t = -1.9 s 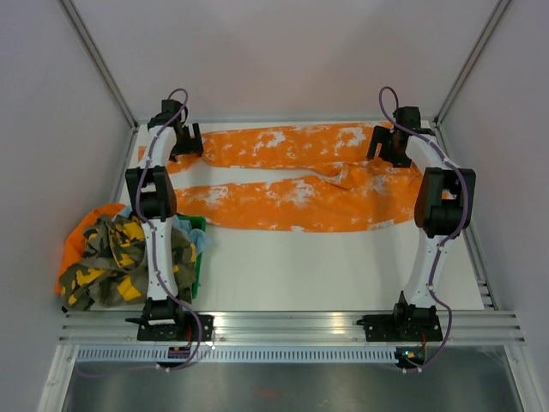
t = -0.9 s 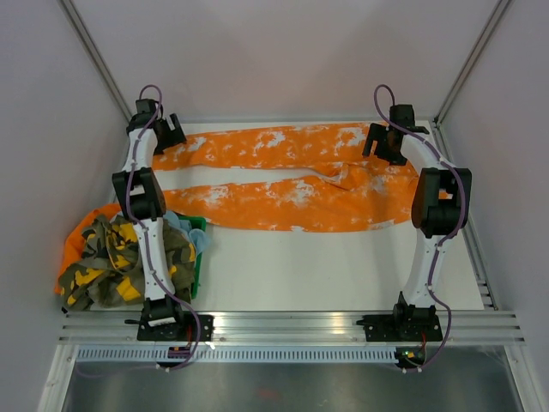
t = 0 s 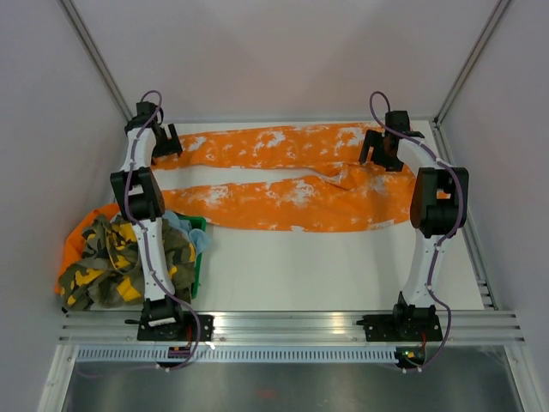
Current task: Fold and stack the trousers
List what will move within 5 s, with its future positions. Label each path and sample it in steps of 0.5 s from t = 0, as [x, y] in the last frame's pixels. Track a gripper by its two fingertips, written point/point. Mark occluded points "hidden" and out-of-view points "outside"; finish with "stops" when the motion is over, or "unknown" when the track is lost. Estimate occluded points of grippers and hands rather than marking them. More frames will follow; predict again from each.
robot's left gripper: [157, 164]/[179, 156] [157, 161]/[178, 151] [156, 155]/[175, 142] [167, 129]/[189, 118] [178, 181]/[199, 168] [170, 196]/[183, 178] [174, 213]/[183, 195] [175, 213]/[182, 197] [178, 211]/[178, 211] [175, 194]/[175, 194] [175, 194]/[175, 194]
robot's right gripper: [362, 162]/[385, 169] [361, 162]/[384, 169] [366, 157]/[388, 165] [376, 146]/[398, 154] [383, 143]/[404, 153] [372, 132]/[395, 142] [373, 162]/[394, 174] [379, 162]/[401, 174] [399, 165]/[419, 182] [425, 192]/[444, 214] [423, 213]/[438, 236]

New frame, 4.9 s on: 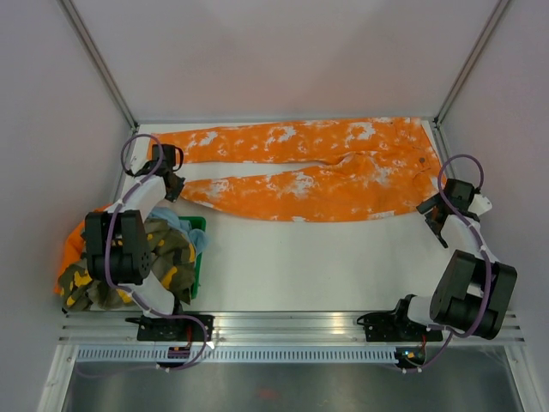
orange tie-dye trousers: [307, 169] [307, 170] [307, 170] [308, 169] [309, 169] [312, 156] [312, 149] [310, 148] stops
robot's left gripper: [176, 193]/[176, 193] [174, 199]/[174, 199] [174, 202]/[174, 202] [174, 200]/[174, 200] [165, 188]/[165, 188] [153, 148]/[153, 148] [162, 128]/[162, 128] [164, 141]/[164, 141] [165, 143]/[165, 143] [166, 142]/[166, 142] [170, 139]/[170, 139]
robot's right gripper: [425, 213]/[441, 236] [419, 202]/[430, 224] [420, 193]/[425, 208] [421, 203]/[421, 203] [427, 212]/[427, 212] [436, 173]/[436, 173] [427, 130]/[427, 130] [413, 123]/[413, 123] [407, 124]/[407, 124] [399, 126]/[399, 126] [394, 123]/[394, 123]

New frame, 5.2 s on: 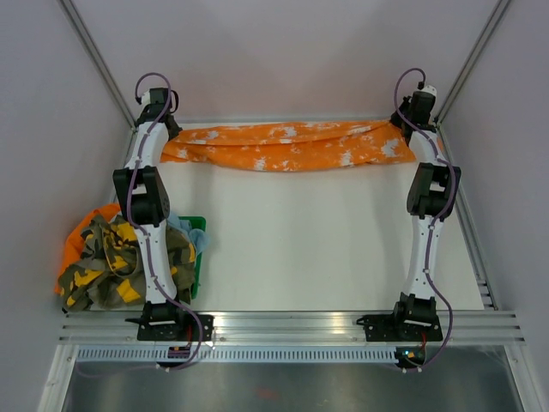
robot's left gripper: [169, 138]/[169, 138] [169, 130]/[169, 130] [169, 131]/[169, 131] [165, 123]/[165, 123] [163, 119]/[163, 119] [163, 128]/[172, 117] [156, 122]/[172, 103] [191, 144]/[202, 134] [231, 145]/[232, 144] [230, 121]/[231, 120] [217, 112]/[223, 106]
robot's right gripper: [394, 116]/[394, 116] [390, 117]/[390, 117] [389, 112]/[389, 112] [392, 111]/[392, 111] [396, 98]/[396, 98] [384, 104]/[392, 111] [360, 87]/[375, 95] [293, 127]/[306, 128] [304, 153]/[311, 155] [309, 141]/[317, 143] [349, 140]/[362, 147]

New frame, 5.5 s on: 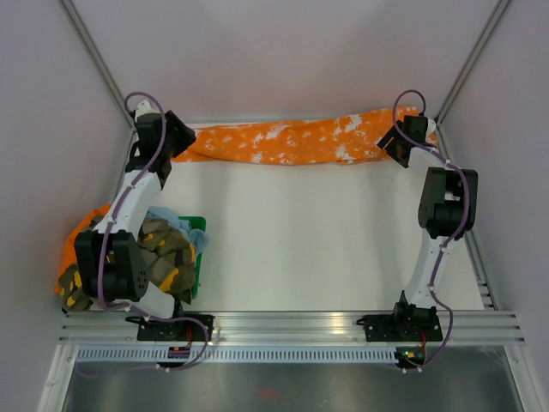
orange tie-dye trousers: [305, 140] [305, 140] [310, 148] [315, 156] [319, 162] [319, 162] [318, 173] [317, 181] stops
robot's left gripper: [179, 141]/[192, 131] [161, 176]/[172, 165] [150, 170]/[159, 158] [153, 155]/[159, 145] [168, 166]/[172, 153] [173, 156]/[174, 153] [171, 171]/[171, 171] [160, 187]/[160, 187] [142, 177]/[155, 159] [144, 178]/[150, 161] [151, 167]/[156, 153]
robot's right gripper: [382, 145]/[398, 158] [389, 153]/[390, 154] [408, 175]/[408, 175] [412, 191]/[412, 191] [411, 191]/[411, 191] [411, 191]/[411, 191] [414, 193]/[414, 193] [418, 198]/[418, 198] [406, 189]/[419, 197] [389, 174]/[404, 181] [382, 174]/[396, 181]

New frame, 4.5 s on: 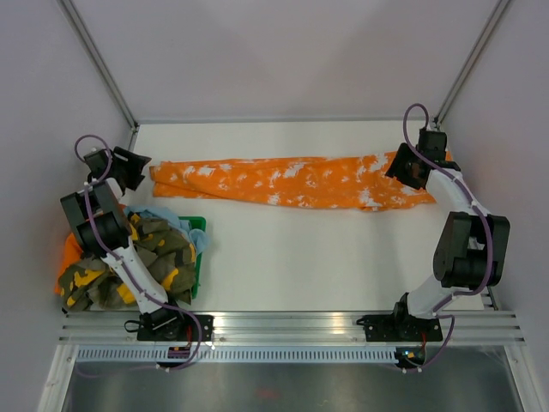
robot's left gripper: [144, 175]/[150, 159] [151, 167]/[156, 153] [156, 176]/[165, 165] [160, 168]/[160, 168] [142, 145]/[142, 145] [147, 169]/[147, 169] [146, 157]/[146, 156] [140, 164]/[149, 153] [157, 147]/[172, 141] [217, 148]/[231, 154] [210, 164]/[222, 172]
robot's right gripper: [387, 174]/[402, 180] [382, 175]/[396, 181] [380, 179]/[395, 185] [380, 180]/[394, 186] [379, 185]/[393, 191] [377, 184]/[391, 191] [374, 182]/[388, 189] [359, 176]/[373, 182] [337, 168]/[350, 171] stops

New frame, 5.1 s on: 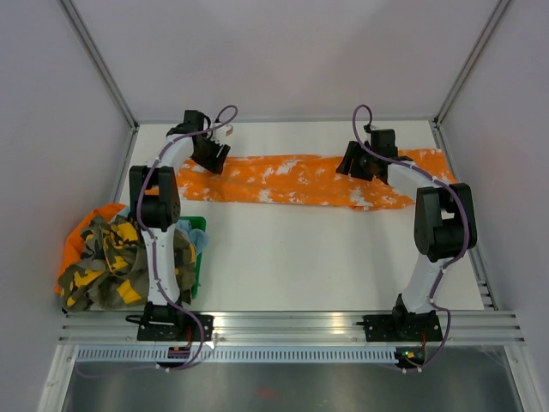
robot's left gripper: [209, 165]/[222, 172] [216, 168]/[216, 168] [216, 149]/[216, 149] [202, 147]/[223, 155] [207, 154]/[208, 154] [222, 168]/[222, 168] [205, 168]/[205, 168] [171, 154]/[191, 139] [139, 162]/[161, 153] [139, 172]/[158, 162] [144, 171]/[159, 164]
robot's right gripper: [337, 171]/[351, 174] [337, 172]/[351, 176] [337, 174]/[351, 178] [338, 175]/[351, 179] [338, 168]/[341, 168] [324, 160]/[324, 160] [336, 155]/[336, 155] [335, 134]/[349, 137] [356, 150]/[371, 154] stops

